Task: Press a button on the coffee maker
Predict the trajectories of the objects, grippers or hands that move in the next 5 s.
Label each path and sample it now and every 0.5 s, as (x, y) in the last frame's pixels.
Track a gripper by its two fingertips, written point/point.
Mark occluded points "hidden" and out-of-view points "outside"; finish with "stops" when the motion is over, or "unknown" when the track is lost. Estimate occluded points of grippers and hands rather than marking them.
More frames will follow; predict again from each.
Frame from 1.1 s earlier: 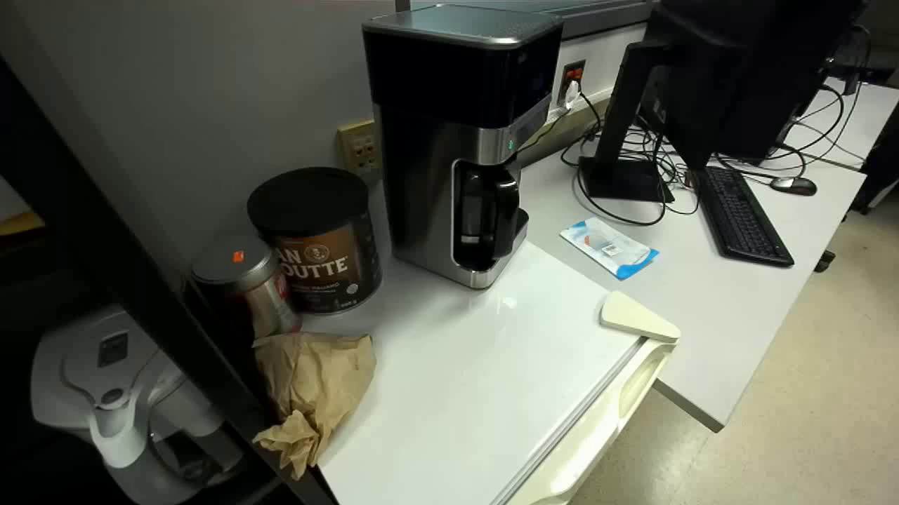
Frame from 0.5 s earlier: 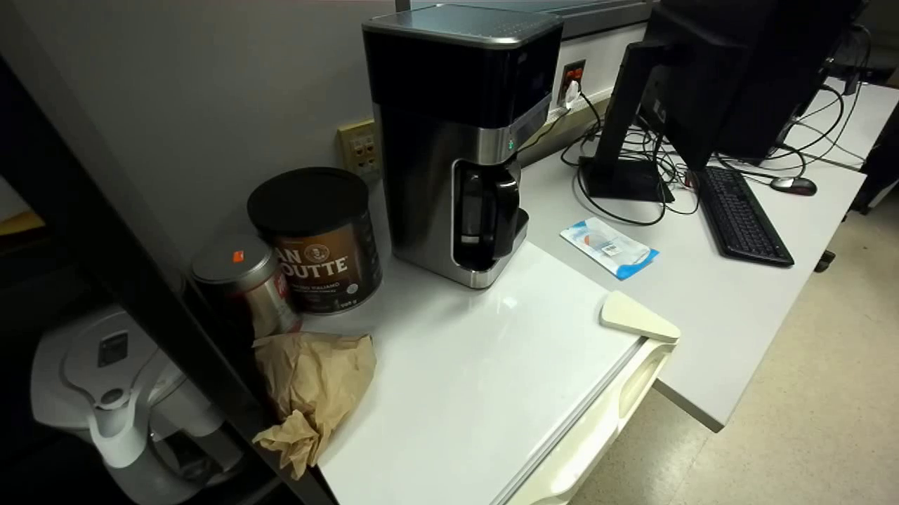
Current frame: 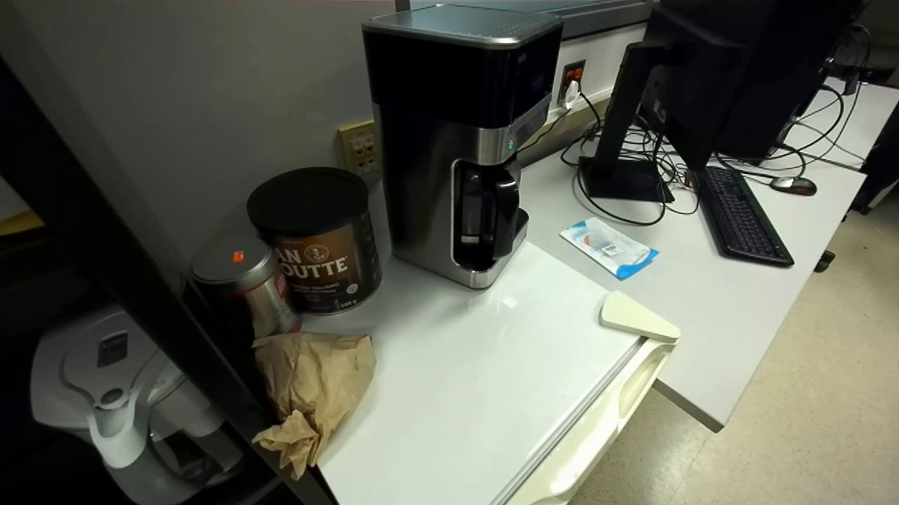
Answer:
gripper: outside outside (835, 30)/(849, 93) (740, 27)/(742, 60) (680, 34)/(680, 35) (625, 68)/(625, 68) (594, 105)/(594, 106) (567, 109)/(567, 110) (548, 104)/(548, 105) (543, 106)/(543, 107) (541, 107)/(541, 107)

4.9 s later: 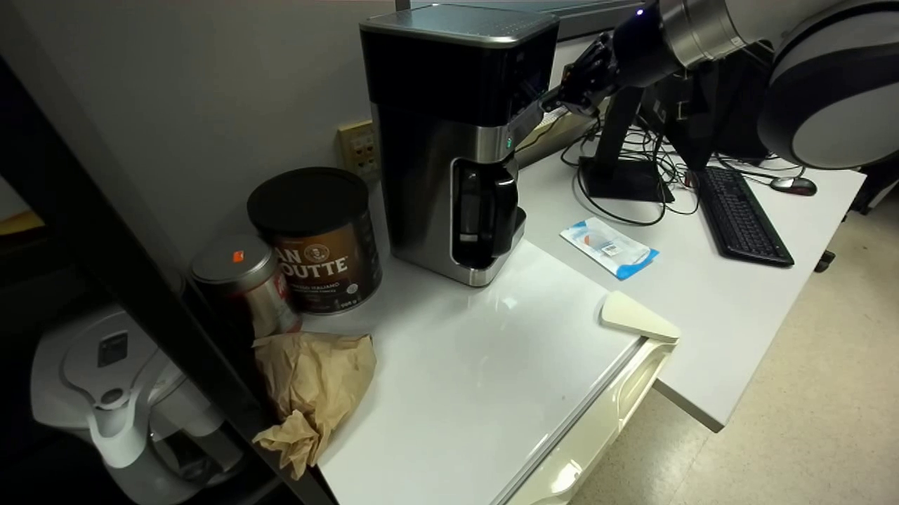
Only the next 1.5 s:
gripper: (541, 105)/(541, 106) (551, 123)/(551, 124) (610, 145)/(610, 146) (668, 159)/(668, 159)

